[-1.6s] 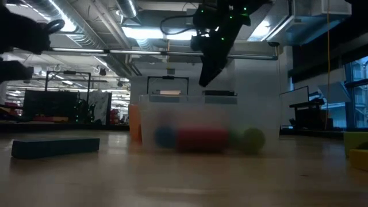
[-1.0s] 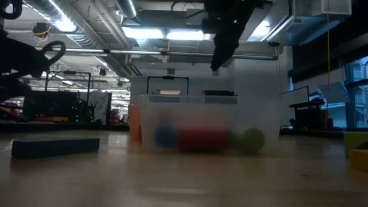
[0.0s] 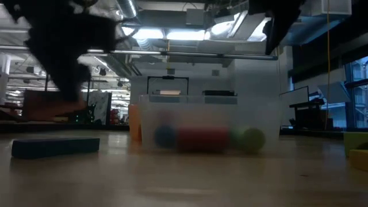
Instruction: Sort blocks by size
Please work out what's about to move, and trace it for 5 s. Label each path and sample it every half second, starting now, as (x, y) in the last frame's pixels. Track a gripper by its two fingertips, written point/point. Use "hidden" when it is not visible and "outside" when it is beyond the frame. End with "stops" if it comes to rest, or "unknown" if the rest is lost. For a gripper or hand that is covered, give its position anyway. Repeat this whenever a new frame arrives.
red arch block: (56, 109) (108, 96) (160, 82) (166, 98) hidden hidden hidden hidden hidden hidden hidden
robot's left gripper: (78, 109)/(74, 104) (167, 69)/(167, 66) (170, 78)/(171, 78) (174, 93)/(176, 94) (179, 100)/(182, 101) (185, 91)/(188, 92) (188, 87)/(191, 87) (188, 87)/(190, 88) (188, 87)/(190, 87) (188, 87)/(190, 87) (184, 72)/(186, 72)
robot's right gripper: (272, 46)/(268, 54) (298, 59)/(290, 67) (340, 75)/(327, 81) (336, 74)/(321, 84) (337, 74)/(322, 84) (360, 68)/(342, 82) outside outside outside outside outside

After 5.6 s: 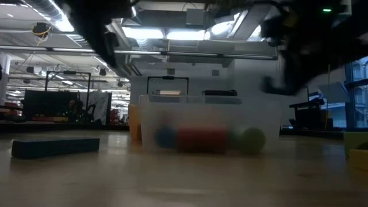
long blue block: (56, 148) (56, 148) (56, 148) (57, 148) (58, 148) (65, 146) (84, 141) (97, 120) (159, 59) (187, 79) hidden
robot's left gripper: (116, 67)/(110, 60) (92, 59)/(85, 44) (86, 53)/(79, 26) (64, 95)/(50, 75) (49, 138)/(53, 135) (47, 155)/(53, 156) (56, 152)/(60, 152) (88, 123)/(92, 121) (154, 67)/(157, 64) (185, 82)/(189, 81) (181, 103)/(184, 104)
robot's right gripper: (293, 93)/(287, 89) (208, 79)/(204, 77) (193, 99)/(192, 95) (197, 96)/(194, 88) (205, 88)/(201, 79) (207, 86)/(202, 78) (229, 65)/(224, 58) (252, 58)/(249, 54) (254, 63)/(252, 60) (254, 61)/(252, 62) (254, 53)/(255, 60)

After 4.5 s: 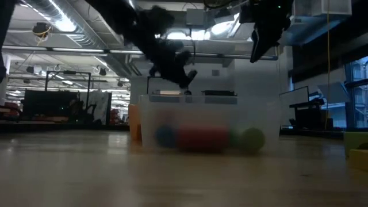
robot's left gripper: (185, 82)/(189, 81) (181, 103)/(184, 104) (181, 103)/(184, 104) (182, 102)/(185, 103) (181, 102)/(186, 103) (180, 103)/(186, 104) (179, 104)/(185, 105) (179, 105)/(184, 106) (179, 105)/(184, 106) (183, 77)/(188, 78) (172, 57)/(176, 57)
robot's right gripper: (254, 61)/(252, 62) (254, 53)/(255, 60) (263, 42)/(262, 53) (279, 29)/(276, 42) (320, 15)/(325, 33) outside outside outside outside outside outside

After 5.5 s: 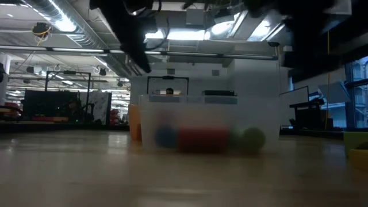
dark rectangular block: (309, 62) (236, 79) (210, 91) hidden hidden hidden hidden hidden hidden hidden hidden
robot's left gripper: (150, 71)/(151, 71) (101, 84)/(99, 84) (61, 77)/(62, 75) outside outside outside outside outside outside outside (46, 115)/(39, 109)
robot's right gripper: (303, 71)/(304, 70) (230, 81)/(230, 79) (197, 89)/(198, 88) (198, 106)/(200, 106) (198, 107)/(201, 105) (201, 107)/(204, 106) (202, 107)/(206, 106) (203, 107)/(205, 105) (203, 107)/(206, 105) (209, 92)/(212, 92) (240, 57)/(241, 60)

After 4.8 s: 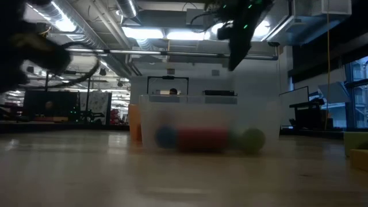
red block: hidden (140, 65) (157, 74) (168, 79) hidden hidden hidden hidden hidden hidden hidden
green arch block: (358, 145) (358, 145) (358, 145) (358, 145) (358, 145) (358, 145) (358, 145) (358, 145) (342, 128) (273, 98) (214, 77)
robot's left gripper: outside (143, 76)/(141, 67) (174, 83)/(176, 82) (174, 92)/(177, 93) (175, 102)/(179, 103) (175, 102)/(179, 103) (175, 102)/(179, 103) (175, 102)/(179, 103) (176, 100)/(178, 102) (167, 69)/(170, 70) (133, 47)/(134, 44)
robot's right gripper: (229, 69)/(230, 70) (253, 45)/(253, 52) (279, 34)/(279, 42) (304, 45)/(305, 49) (292, 70)/(301, 82) (319, 88)/(335, 98) (365, 121)/outside (364, 155)/outside (324, 135)/(335, 136) (251, 84)/(257, 84) (200, 74)/(206, 77)

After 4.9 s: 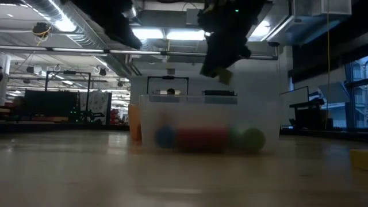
green arch block: (218, 74) (196, 88) hidden hidden hidden hidden hidden hidden hidden hidden hidden
flat yellow block: (361, 160) (361, 160) (361, 160) (361, 160) (361, 160) (361, 160) (361, 160) (360, 160) (348, 129) (298, 77) (217, 64)
robot's left gripper: (141, 49)/(143, 47) (107, 48)/(108, 45) (93, 40)/(91, 33) (98, 52)/(95, 44) (103, 59)/(96, 52) (101, 65)/(94, 58) stops
robot's right gripper: (207, 75)/(213, 77) (183, 86)/(190, 88) (180, 91)/(188, 94) (232, 63)/(233, 70) (327, 43)/(313, 58) outside/(362, 94) outside outside outside (284, 62)/(277, 61) (220, 67)/(218, 63)

